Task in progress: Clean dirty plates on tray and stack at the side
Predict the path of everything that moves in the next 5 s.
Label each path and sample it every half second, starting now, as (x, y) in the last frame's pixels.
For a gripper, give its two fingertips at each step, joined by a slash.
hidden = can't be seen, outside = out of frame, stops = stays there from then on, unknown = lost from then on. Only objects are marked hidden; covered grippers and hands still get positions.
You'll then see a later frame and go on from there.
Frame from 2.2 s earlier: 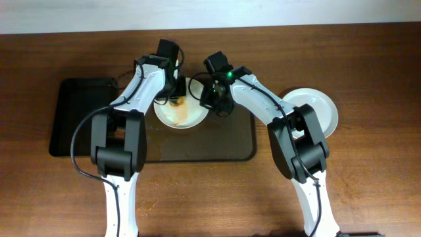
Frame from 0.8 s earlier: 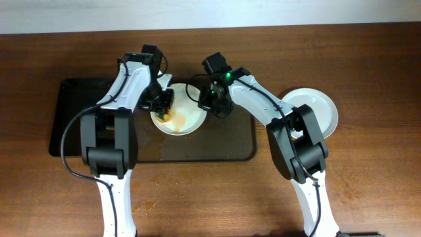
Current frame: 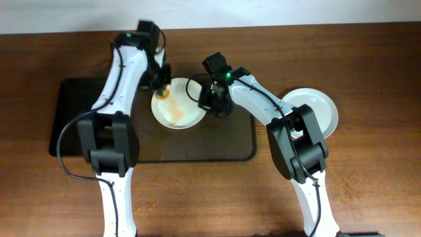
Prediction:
white plate with sauce stains: (179, 103) (197, 90) (215, 78) (209, 78) (187, 106) (182, 108) (182, 103) (181, 98) (181, 96) (183, 99) (219, 96)
yellow and green sponge: (162, 92) (160, 86) (159, 81) (159, 80) (159, 82) (165, 93) (174, 106) (180, 116) hidden (163, 81) (163, 81)
robot's left gripper: (164, 90)/(164, 90) (161, 80)/(161, 80) (161, 76)/(161, 76) (161, 75)/(161, 75) (161, 76)/(161, 76) (163, 101)/(163, 101) (174, 108)/(174, 108) (167, 115)/(167, 115) (157, 78)/(157, 78) (161, 76)/(161, 76) (162, 77)/(162, 77)
robot's right gripper: (205, 108)/(206, 108) (205, 105)/(205, 105) (238, 82)/(238, 82) (229, 77)/(230, 77) (210, 111)/(216, 111) (203, 103)/(207, 103) (206, 100)/(206, 100) (205, 102)/(205, 102) (207, 104)/(207, 104) (209, 106)/(209, 106) (249, 86)/(249, 86)

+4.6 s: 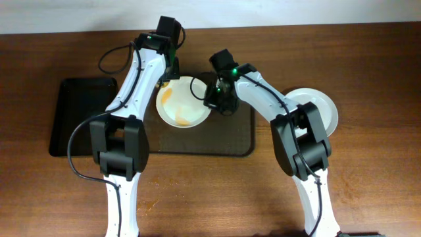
white plate with sauce stains: (184, 102) (228, 95) (231, 82) (272, 87) (301, 105) (297, 109) stops
white plate: (308, 115) (308, 115) (308, 115) (308, 115) (305, 115) (299, 111) stops
yellow and green sponge: (164, 81) (162, 81) (162, 81) (162, 81) (162, 81) (148, 80) (116, 100) (99, 116) (105, 122) stops
robot's left gripper: (161, 77)/(161, 77) (162, 77)/(162, 77) (162, 77)/(162, 77) (163, 77)/(163, 77) (163, 78)/(163, 78) (149, 76)/(149, 76) (112, 91)/(112, 91) (75, 112)/(104, 102) (78, 80)/(111, 70) stops
robot's right gripper: (210, 107)/(210, 107) (251, 84)/(251, 84) (250, 75)/(250, 75) (288, 93)/(288, 93) (328, 128)/(330, 129) (271, 91)/(290, 98) (234, 100)/(255, 102) (234, 100)/(255, 102) (255, 83)/(282, 84) (305, 98)/(348, 102) (313, 128)/(354, 126)

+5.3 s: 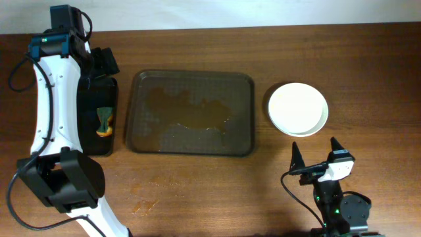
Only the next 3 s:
robot's left gripper: (80, 80)/(113, 70) (80, 80)/(113, 70) (78, 78)/(111, 67) (69, 119)/(109, 114) (96, 150)/(133, 151) stops

